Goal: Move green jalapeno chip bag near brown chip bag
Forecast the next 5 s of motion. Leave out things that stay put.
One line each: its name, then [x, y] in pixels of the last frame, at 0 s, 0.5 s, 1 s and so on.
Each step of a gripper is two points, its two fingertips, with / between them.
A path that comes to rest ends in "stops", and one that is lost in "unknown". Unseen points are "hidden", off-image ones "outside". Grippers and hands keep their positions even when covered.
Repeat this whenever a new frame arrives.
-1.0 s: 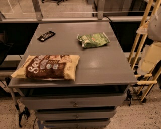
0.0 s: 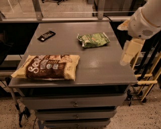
robot gripper: [123, 64]/[118, 28] [109, 60]/[105, 28] [103, 57]/[100, 27] [98, 54]/[95, 25] [94, 53]/[90, 26] [89, 52]/[86, 27] [87, 51]/[84, 29] [86, 49]/[84, 33] [86, 48]/[84, 37] [87, 46]/[85, 38] [90, 42]/[87, 36]

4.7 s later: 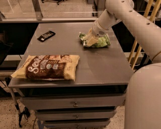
green jalapeno chip bag: [95, 41] [97, 38] [99, 35] [100, 34] [99, 38] [97, 42] [95, 45] [93, 48] [91, 51] [90, 54] [90, 65]
robot gripper: [88, 45]/[85, 39] [91, 40]/[88, 34] [94, 34]/[91, 29] [96, 31]/[92, 26] [95, 34]/[91, 28] [94, 37]/[90, 31] [92, 40]/[88, 34] [89, 43]/[85, 37] [86, 46]/[82, 40] [85, 46]/[81, 39] [84, 49]/[81, 37]

